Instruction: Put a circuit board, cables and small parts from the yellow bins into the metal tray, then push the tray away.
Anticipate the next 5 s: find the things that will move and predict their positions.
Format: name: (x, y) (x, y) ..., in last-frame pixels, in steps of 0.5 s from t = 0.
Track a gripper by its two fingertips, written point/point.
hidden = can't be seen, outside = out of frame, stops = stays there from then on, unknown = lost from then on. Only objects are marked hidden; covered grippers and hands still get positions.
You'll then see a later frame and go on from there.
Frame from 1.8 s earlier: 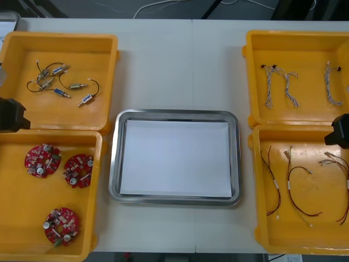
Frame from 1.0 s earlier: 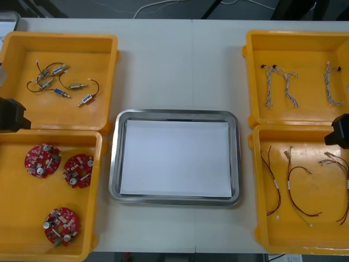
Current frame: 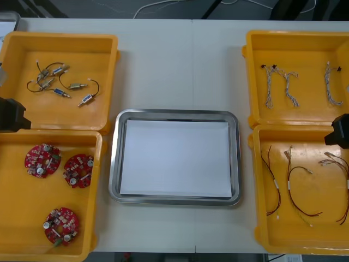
robot's left gripper: (29, 126)/(8, 128) (29, 126)/(8, 128) (29, 126)/(8, 128) (29, 126)/(8, 128) (29, 126)/(8, 128) (29, 126)/(8, 128) (29, 126)/(8, 128) (30, 133)/(10, 134) (16, 141)/outside (12, 179)/outside (29, 187)/(9, 186)
robot's right gripper: (326, 143)/(348, 143) (326, 143)/(348, 143) (326, 143)/(348, 143) (326, 143)/(348, 143) (326, 143)/(348, 143) (326, 143)/(348, 143) (326, 143)/(348, 143) (331, 141)/outside (328, 152)/(348, 153) (314, 162)/(333, 164) (308, 172)/(327, 173)

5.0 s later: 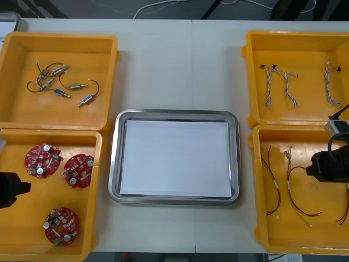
round red circuit board: (62, 227) (62, 227) (62, 227) (62, 227) (62, 227) (62, 227) (61, 226) (58, 223) (52, 210) (43, 197) (44, 191)
red and black cable harness: (296, 187) (296, 187) (296, 187) (296, 187) (296, 187) (296, 186) (297, 186) (309, 183) (327, 165) (324, 149) (310, 133)
robot's left gripper: (29, 187)/(9, 186) (42, 206)/(23, 206) (47, 219)/(28, 218) (55, 223)/(37, 222) (54, 227)/(36, 225) (56, 228)/(40, 227) (50, 228)/(44, 228) (49, 226)/(44, 225) (42, 212)/(37, 211) (34, 199)/(29, 198) (39, 193)/(21, 192)
robot's right gripper: (308, 172)/(327, 173) (296, 181)/(315, 182) (288, 189)/(306, 189) (286, 191)/(304, 191) (280, 191)/(297, 191) (284, 189)/(292, 189) (288, 189)/(288, 189) (305, 186)/(306, 186) (324, 170)/(325, 169) (320, 154)/(321, 154) (308, 134)/(308, 134)

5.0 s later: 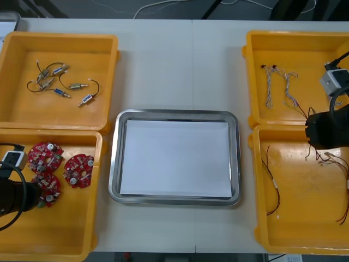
round red circuit board: (44, 191) (44, 191) (44, 191) (44, 191) (44, 191) (44, 191) (44, 191) (43, 191) (42, 191) (41, 191) (36, 187)
red and black cable harness: (310, 133) (308, 136) (309, 142) stops
robot's left gripper: (39, 193)/(21, 192) (26, 201)/(6, 200) (23, 201)/(3, 198) (30, 202)/(15, 192) (44, 207)/(30, 196) (43, 206)/(29, 196) (45, 207)/(32, 198) (47, 208)/(35, 200) (44, 206)/(36, 202) (40, 204)/(39, 204) (32, 205)/(31, 204)
robot's right gripper: (308, 134)/(308, 134) (303, 136)/(304, 136) (306, 146)/(306, 146) stops

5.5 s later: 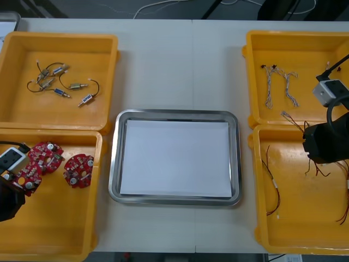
round red circuit board: (23, 179) (27, 164) (53, 156) (83, 152) (107, 143) (124, 148) (138, 156) (140, 165) (142, 167) stops
red and black cable harness: (308, 144) (308, 144) (308, 144) (308, 144) (308, 144) (308, 144) (308, 144) (308, 144) (308, 144) (306, 145) (302, 148)
robot's left gripper: (21, 193)/(20, 192) (29, 178)/(28, 178) (55, 171)/(54, 171) (88, 165)/(87, 165) (112, 156)/(111, 156) (127, 166)/(126, 166) (145, 166)/(144, 166) (145, 179)/(144, 179) (150, 177)/(148, 177) (158, 176)/(139, 177) (153, 177)/(132, 178)

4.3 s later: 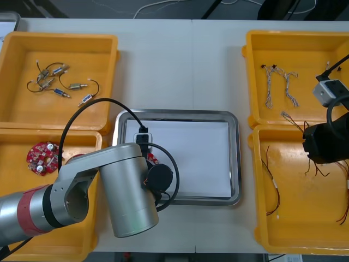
red and black cable harness: (308, 144) (304, 147) (299, 150) (268, 154) (245, 166) (203, 175) (200, 181) stops
robot's left gripper: (153, 177)/(145, 177) (155, 183)/(135, 183) (133, 153)/(111, 155) (93, 109)/(71, 113) (67, 103)/(46, 102) (52, 89)/(33, 92) (56, 93)/(38, 93) (64, 92)/(46, 93) (70, 99)/(55, 92) (89, 103)/(75, 95) (96, 103)/(83, 96)
robot's right gripper: (305, 148)/(306, 148) (305, 148)/(306, 148) (298, 155)/(298, 155) (272, 162)/(272, 161) (247, 172)/(247, 171) (205, 178)/(205, 177) (203, 184)/(203, 184) (203, 189)/(203, 182) (206, 191)/(206, 172) (219, 164)/(222, 145) (240, 136)/(253, 123)

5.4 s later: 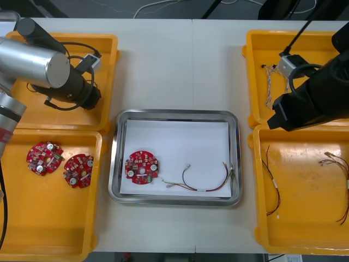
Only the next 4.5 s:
small solenoid with black wire: (88, 97) (88, 97) (88, 97) (88, 97) (88, 97) (88, 96) (87, 95) (85, 94) (82, 92) (76, 92)
robot's left gripper: (93, 100)/(89, 98) (95, 100)/(90, 98) (95, 100)/(91, 98) (95, 100)/(91, 98) (94, 100)/(90, 98) (93, 99)/(89, 97) (92, 98)/(88, 97) (89, 98)/(85, 96) (87, 94)/(83, 92) (81, 95)/(76, 93)
robot's right gripper: (268, 127)/(287, 122) (295, 116)/(317, 119) (311, 109)/(333, 113) (317, 94)/(338, 97) (308, 80)/(327, 83) (293, 82)/(310, 85) (285, 85)/(302, 88) (281, 89)/(296, 91) (278, 90)/(293, 92) (285, 90)/(286, 90)

